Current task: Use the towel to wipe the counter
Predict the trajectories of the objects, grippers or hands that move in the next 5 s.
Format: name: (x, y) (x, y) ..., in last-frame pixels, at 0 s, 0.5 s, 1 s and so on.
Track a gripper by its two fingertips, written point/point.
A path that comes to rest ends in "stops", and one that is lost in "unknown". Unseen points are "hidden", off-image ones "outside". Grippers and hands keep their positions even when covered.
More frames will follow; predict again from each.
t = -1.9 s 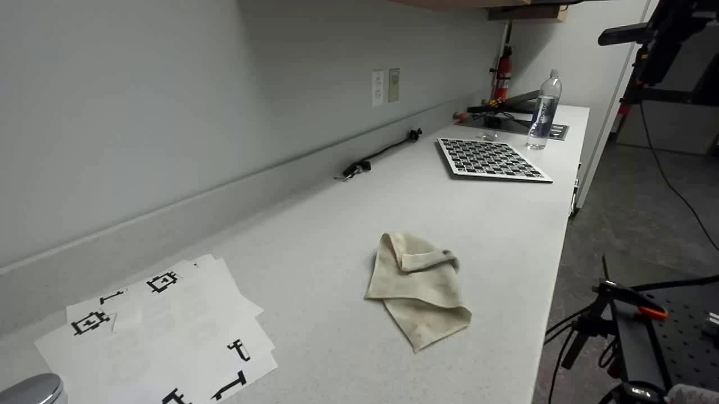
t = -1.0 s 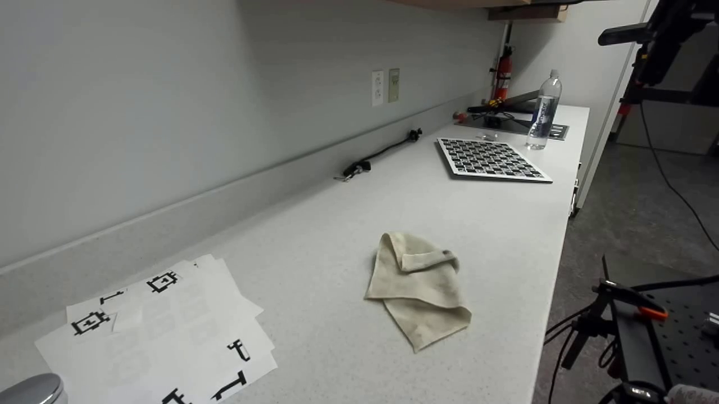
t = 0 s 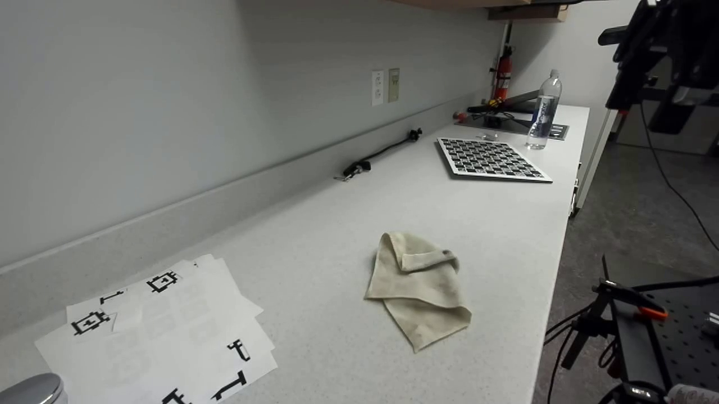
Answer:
beige cloth towel: (418, 287) (418, 287) (418, 287) (418, 287) (418, 287) (418, 287) (418, 287) (418, 287) (417, 289) (414, 285) (401, 246)
gripper: (618, 106)/(658, 128) (571, 157)/(593, 183) (531, 195)/(538, 224) (514, 202)/(515, 230) (507, 205)/(507, 233) (471, 216)/(466, 245) (439, 228)/(429, 257) (429, 242)/(413, 271) (421, 256)/(409, 272) (411, 253)/(409, 254) (393, 206)/(391, 208)

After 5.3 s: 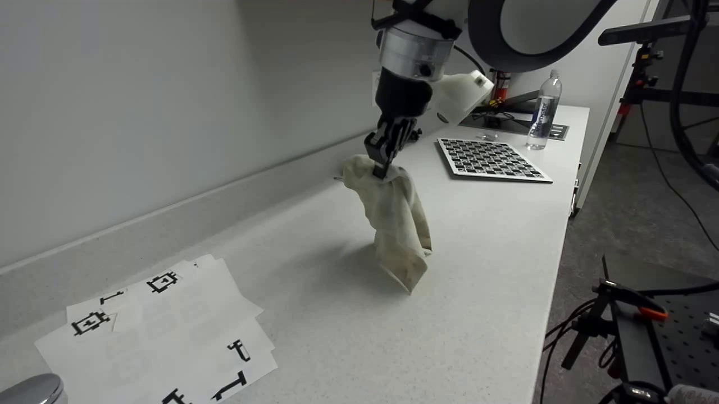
beige cloth towel: (392, 220) (368, 218) (351, 265) (353, 291) stops
gripper: (380, 173)/(379, 174) (355, 173)/(354, 174) (346, 217)/(337, 228) (354, 211)/(331, 237) (379, 230)/(356, 259) (401, 239)/(381, 266) (395, 240)/(376, 266) (360, 235)/(341, 261) (333, 254)/(312, 281) (326, 273)/(314, 287) (317, 266)/(315, 268)

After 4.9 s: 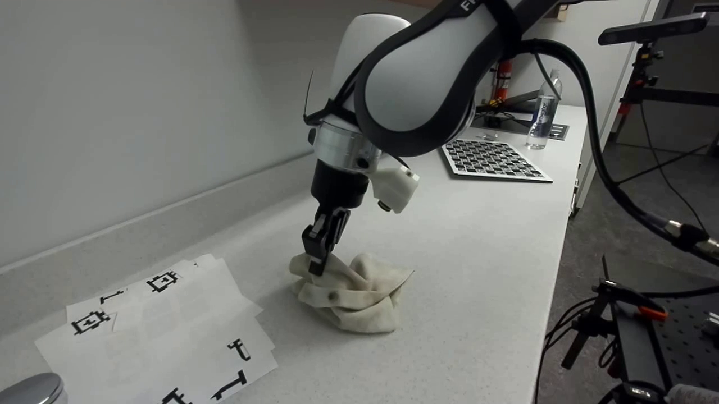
beige cloth towel: (352, 292) (352, 252) (347, 191) (342, 212) (346, 257) (351, 300) stops
gripper: (317, 271)/(316, 273) (321, 210)/(320, 211) (321, 147)/(320, 148) (312, 160)/(312, 162) (327, 246)/(326, 251) (335, 259)/(326, 288) (348, 247)/(333, 284) (369, 232)/(345, 258) (379, 225)/(346, 243) (372, 229)/(331, 236) (358, 245)/(329, 247)

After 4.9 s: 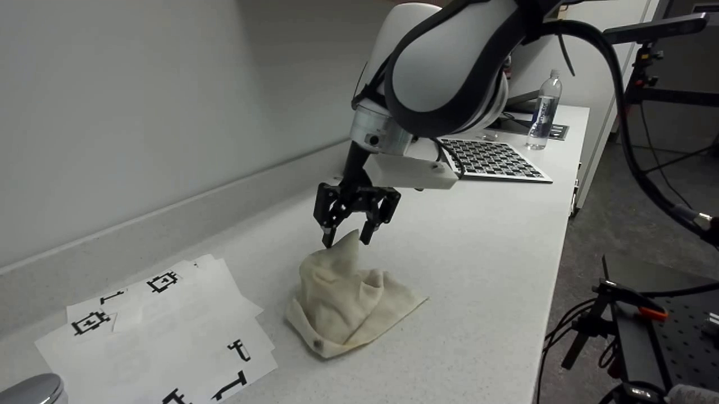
beige cloth towel: (351, 300) (349, 301) (348, 301) (359, 307) (365, 314) stops
gripper: (363, 241)/(327, 244) (347, 245)/(337, 246) (334, 235)/(333, 236) (364, 252)/(363, 253) (414, 291)/(405, 299) (429, 258)/(408, 286) (417, 214)/(390, 246) (391, 207)/(366, 232) (368, 237)/(359, 244) (366, 271)/(366, 272) (378, 300)/(378, 300)

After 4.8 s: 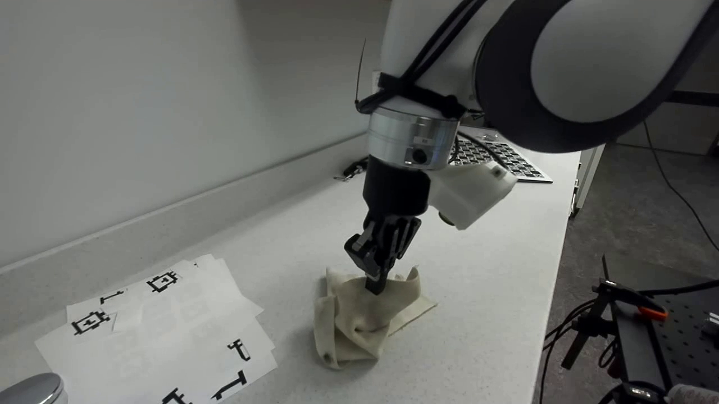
beige cloth towel: (366, 314) (365, 317) (362, 311) (353, 299) (343, 286) (332, 272) (319, 262) (296, 291) (315, 334) (368, 363) (402, 367)
gripper: (373, 288)/(373, 288) (383, 310)/(383, 310) (383, 308)/(382, 308) (375, 303)/(375, 303) (363, 285)/(362, 285) (355, 258)/(355, 259) (338, 254)/(338, 254) (317, 283)/(316, 284) (338, 331)/(337, 331) (399, 371)/(399, 371) (431, 365)/(431, 365)

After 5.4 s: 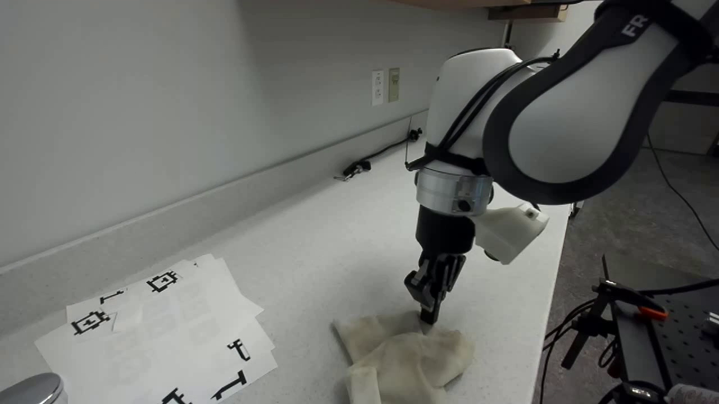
beige cloth towel: (401, 362) (401, 362) (401, 362) (401, 363) (402, 364) (405, 363) (391, 341) (373, 309) (360, 283) (347, 294) (333, 305)
gripper: (428, 321)/(428, 321) (410, 298)/(410, 298) (381, 291)/(380, 291) (375, 324)/(374, 324) (412, 373)/(412, 373) (428, 377)/(427, 378) (412, 352)/(412, 352) (388, 312)/(388, 313) (373, 274)/(373, 274) (361, 255)/(360, 255) (342, 284)/(342, 284)

